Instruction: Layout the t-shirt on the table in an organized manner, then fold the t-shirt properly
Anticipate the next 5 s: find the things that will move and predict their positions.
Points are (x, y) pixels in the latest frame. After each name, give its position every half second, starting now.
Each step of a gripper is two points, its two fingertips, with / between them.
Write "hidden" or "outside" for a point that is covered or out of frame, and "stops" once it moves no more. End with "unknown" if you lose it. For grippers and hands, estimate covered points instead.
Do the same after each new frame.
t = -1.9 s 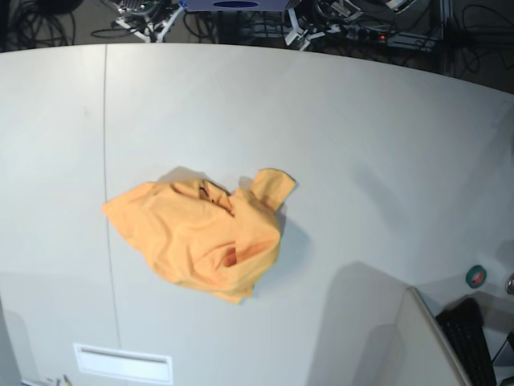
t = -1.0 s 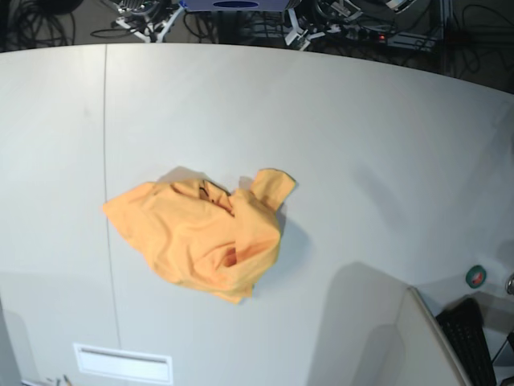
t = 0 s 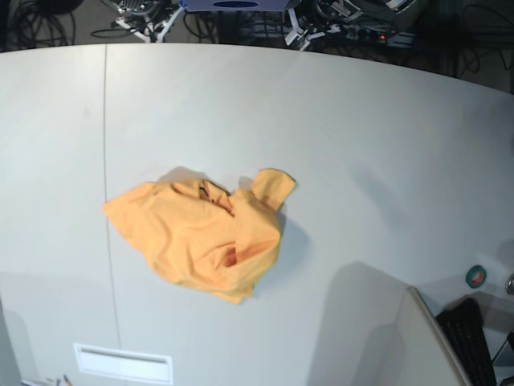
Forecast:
robot's left gripper: (285, 22)/(285, 22) (285, 22)/(285, 22) (285, 22)/(285, 22) (285, 22)/(285, 22) (285, 22)/(285, 22) (285, 22)/(285, 22) (285, 22)/(285, 22) (285, 22)/(285, 22) (286, 23)/(286, 23) (285, 7)/(285, 7) (285, 8)/(285, 8)

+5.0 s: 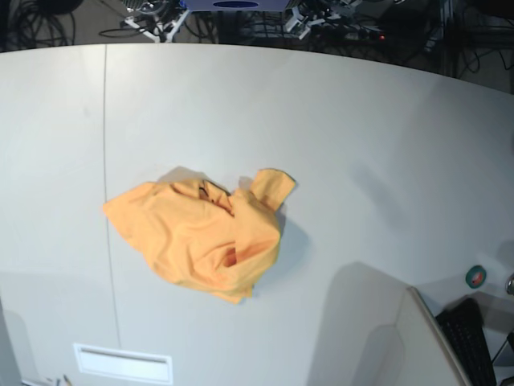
robot's left gripper: (285, 8)/(285, 8) outside (287, 0)/(287, 0) (286, 3)/outside (300, 13)/(300, 13) outside outside (390, 26)/(390, 26) (362, 127)/(362, 127) (344, 229)/(329, 229) (289, 223)/(276, 220)
robot's right gripper: (172, 35)/(172, 35) (164, 25)/(163, 25) (169, 7)/(149, 12) (169, 6)/(150, 10) (159, 8)/(159, 8) outside outside (83, 20)/(83, 20) (116, 187)/(97, 185) (100, 226)/(75, 216) (122, 224)/(97, 216)

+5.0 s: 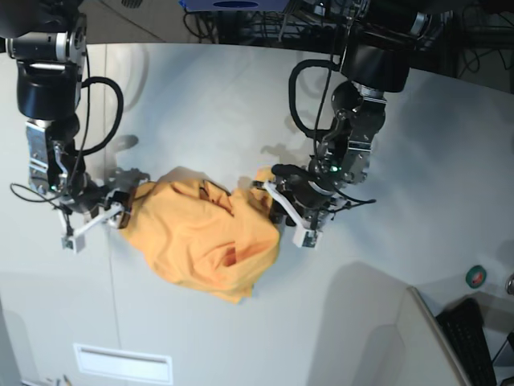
orange t-shirt: (207, 232) (178, 238) (150, 245) (136, 247) (144, 240) (145, 230) (142, 221) (141, 217) (141, 217) (156, 185) (158, 175)
robot's left gripper: (289, 223)/(276, 220) (312, 239)/(312, 239) (357, 215)/(357, 215) (399, 214)/(399, 215) (400, 217)/(400, 217) (393, 212)/(369, 215) (359, 232)/(333, 232) (360, 228)/(334, 230) (294, 230)/(268, 229) (316, 230)/(290, 229) (204, 269)/(177, 256)
robot's right gripper: (122, 224)/(97, 216) (113, 200)/(112, 200) (58, 274)/(57, 274) (53, 379)/(52, 379) outside (61, 190)/(59, 190) (84, 104)/(82, 104) (103, 170)/(76, 171) (127, 199)/(117, 201) (209, 121)/(207, 122) (199, 110)/(198, 110)

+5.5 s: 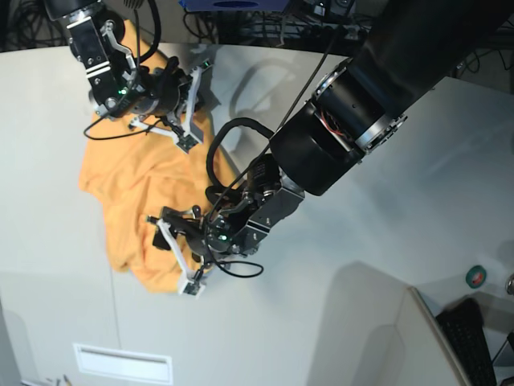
orange t-shirt: (156, 173) (155, 168) (174, 226) (167, 300) (145, 346) (198, 245) (207, 269) (216, 294) (219, 304) stops
robot's left gripper: (192, 253)/(161, 242) (176, 235)/(175, 234) (199, 309)/(197, 309) outside outside (241, 346)/(239, 346) outside (221, 361)/(168, 343) (299, 266)/(274, 269) (396, 203)/(396, 203) (407, 185)/(407, 185)
robot's right gripper: (201, 107)/(200, 108) (200, 101)/(199, 102) (127, 133)/(126, 134) (59, 300)/(58, 300) (39, 325)/(38, 326) (99, 170)/(97, 171) (144, 99)/(144, 99) (149, 123)/(149, 123) (148, 230)/(124, 235) (172, 251)/(152, 243) (190, 252)/(170, 243)

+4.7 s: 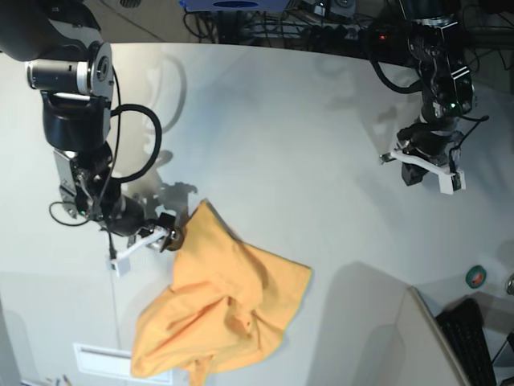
orange t-shirt: (219, 304) (219, 304) (219, 304) (219, 304) (215, 299) (207, 284) (207, 284) (212, 282) stops
robot's left gripper: (408, 183)/(408, 183) (408, 184)/(408, 184) (408, 174)/(408, 174) (407, 168)/(406, 168) (377, 182)/(376, 182) (283, 252)/(283, 252) (285, 281)/(285, 281) (300, 245)/(300, 245) (355, 195)/(354, 195) (375, 195)/(375, 195) (378, 190)/(378, 190)
robot's right gripper: (175, 251)/(155, 242) (191, 247)/(171, 238) (186, 241)/(169, 229) (181, 234)/(181, 233) (160, 223)/(160, 223) (132, 160)/(131, 160) (124, 150)/(123, 150) (122, 198)/(121, 198) (192, 229)/(166, 228) (196, 261)/(166, 263) (197, 248)/(195, 248)

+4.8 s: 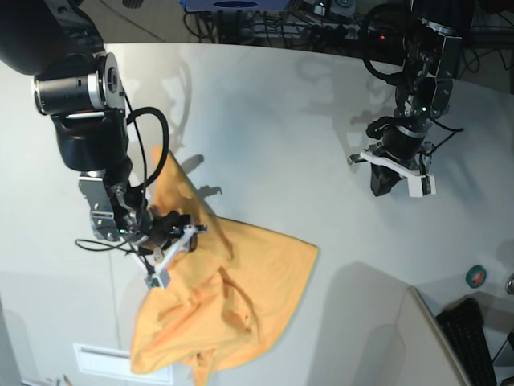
orange t-shirt: (214, 281) (214, 281) (177, 269) (180, 271) (187, 268) (226, 249) (270, 230) (278, 230) (278, 228) stops
robot's left gripper: (376, 192)/(376, 193) (379, 186)/(379, 186) (381, 193)/(380, 193) (323, 247)/(323, 247) (275, 245)/(274, 245) (373, 216)/(372, 216) (398, 190)/(397, 190) (434, 185)/(434, 185) (434, 151)/(400, 168) (423, 157)/(402, 176) (403, 192)/(390, 206)
robot's right gripper: (192, 253)/(175, 253) (146, 250)/(144, 250) (34, 241)/(33, 240) (48, 208)/(46, 207) (75, 178)/(74, 178) (157, 167)/(155, 168) (209, 178)/(207, 180) (268, 151)/(267, 152) (240, 163)/(239, 164) (223, 163)/(221, 164) (216, 161)/(214, 162)

